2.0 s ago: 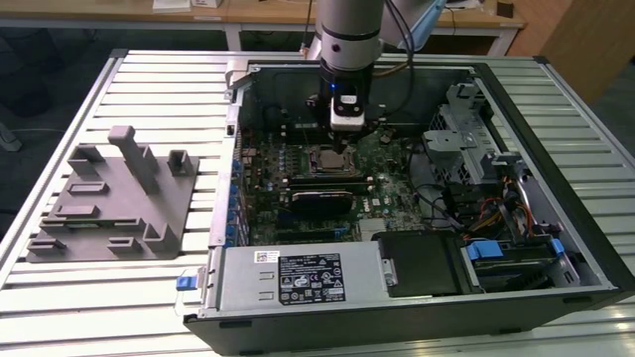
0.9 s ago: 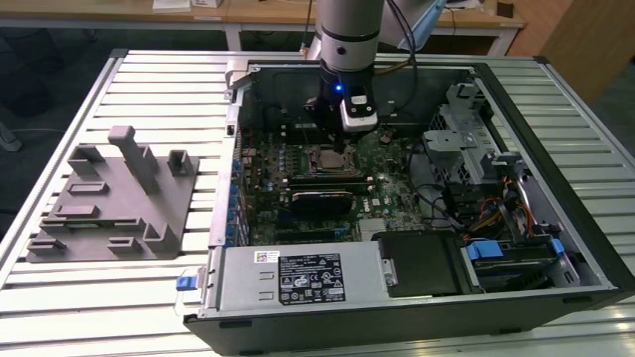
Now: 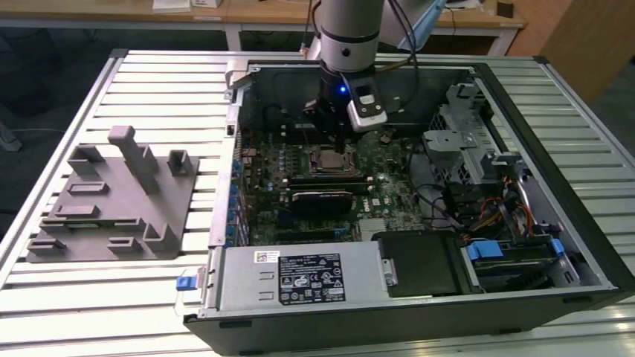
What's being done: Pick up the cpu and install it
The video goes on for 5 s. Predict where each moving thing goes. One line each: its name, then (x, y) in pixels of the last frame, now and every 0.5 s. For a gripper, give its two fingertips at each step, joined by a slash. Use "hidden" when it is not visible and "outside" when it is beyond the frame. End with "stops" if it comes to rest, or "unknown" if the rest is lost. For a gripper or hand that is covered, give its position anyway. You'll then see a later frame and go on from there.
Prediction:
gripper: (339, 150)/(339, 150) (339, 150)/(339, 150) (336, 151)/(336, 151) (333, 151)/(333, 151) (332, 151)/(332, 151) (326, 152)/(326, 152) (322, 154)/(321, 154) (318, 155)/(318, 155) (316, 157)/(315, 157) stops

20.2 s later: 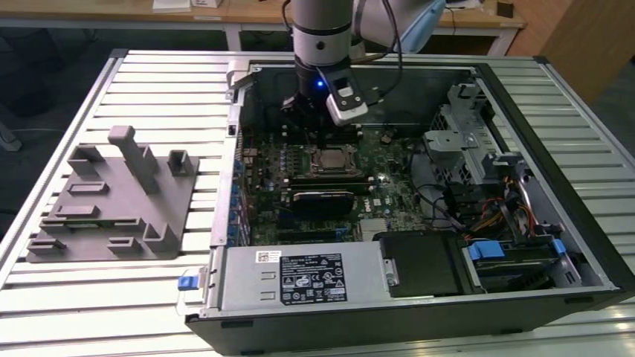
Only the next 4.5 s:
gripper: (322, 146)/(322, 146) (331, 146)/(330, 146) (336, 145)/(336, 145) (337, 141)/(337, 141) (338, 136)/(337, 136) (338, 136)/(337, 136) (338, 136)/(337, 136) (338, 136)/(337, 136) (335, 136)/(334, 136) (330, 138)/(330, 138)

